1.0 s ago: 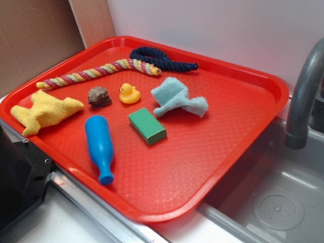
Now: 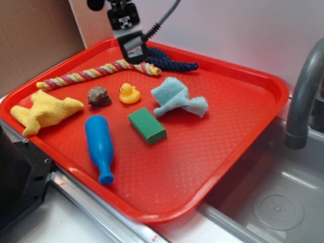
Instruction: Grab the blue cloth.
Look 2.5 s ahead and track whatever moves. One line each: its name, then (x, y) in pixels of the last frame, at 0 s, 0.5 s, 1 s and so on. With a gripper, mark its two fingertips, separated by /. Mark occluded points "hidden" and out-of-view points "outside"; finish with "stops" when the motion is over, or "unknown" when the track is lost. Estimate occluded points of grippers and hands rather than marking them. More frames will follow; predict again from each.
light blue cloth: (177, 98) (179, 100) (181, 102) (173, 93) (144, 68) (52, 11)
robot's right gripper: (136, 36)/(143, 58) (160, 69)/(162, 93) (180, 91)/(179, 113) (175, 91)/(176, 104) (134, 66)/(137, 73) (34, 3)/(43, 5)

